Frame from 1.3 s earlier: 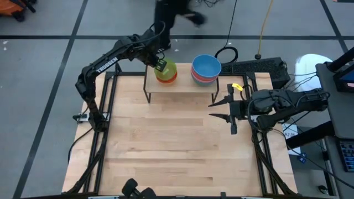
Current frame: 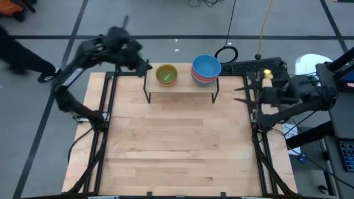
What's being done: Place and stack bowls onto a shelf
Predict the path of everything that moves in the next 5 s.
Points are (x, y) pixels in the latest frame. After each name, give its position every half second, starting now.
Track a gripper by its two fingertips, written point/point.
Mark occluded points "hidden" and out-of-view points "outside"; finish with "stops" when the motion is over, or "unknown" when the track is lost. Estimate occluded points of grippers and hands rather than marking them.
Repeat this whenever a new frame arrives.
robot's left gripper: (151, 66)/(153, 68) (111, 63)/(112, 65) (72, 73)/(72, 76) (59, 88)/(59, 91) (40, 100)/(41, 103) (34, 117)/(34, 121) (32, 129)/(32, 133) (38, 135)/(39, 139) (51, 131)/(53, 135) (76, 110)/(78, 114) (104, 90)/(105, 94)
robot's right gripper: (232, 99)/(232, 91) (256, 89)/(257, 82) (275, 85)/(274, 78) (279, 85)/(278, 79) (283, 84)/(282, 79) (288, 85)/(287, 79) (284, 88)/(283, 83) (270, 93)/(270, 88) (254, 98)/(254, 93) (241, 103)/(242, 98) (236, 106)/(236, 100)

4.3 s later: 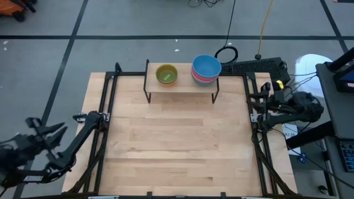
robot's left gripper: (64, 121)/(66, 125) (93, 97)/(95, 101) (111, 82)/(112, 86) (119, 79)/(120, 81) (120, 76)/(122, 78) (122, 78)/(124, 80) (125, 82)/(127, 83) stops
robot's right gripper: (247, 101)/(247, 95) (238, 105)/(238, 99) (232, 108)/(232, 103) (227, 110)/(228, 105) (227, 108)/(228, 103) (225, 110)/(226, 105) (222, 112)/(224, 108) stops

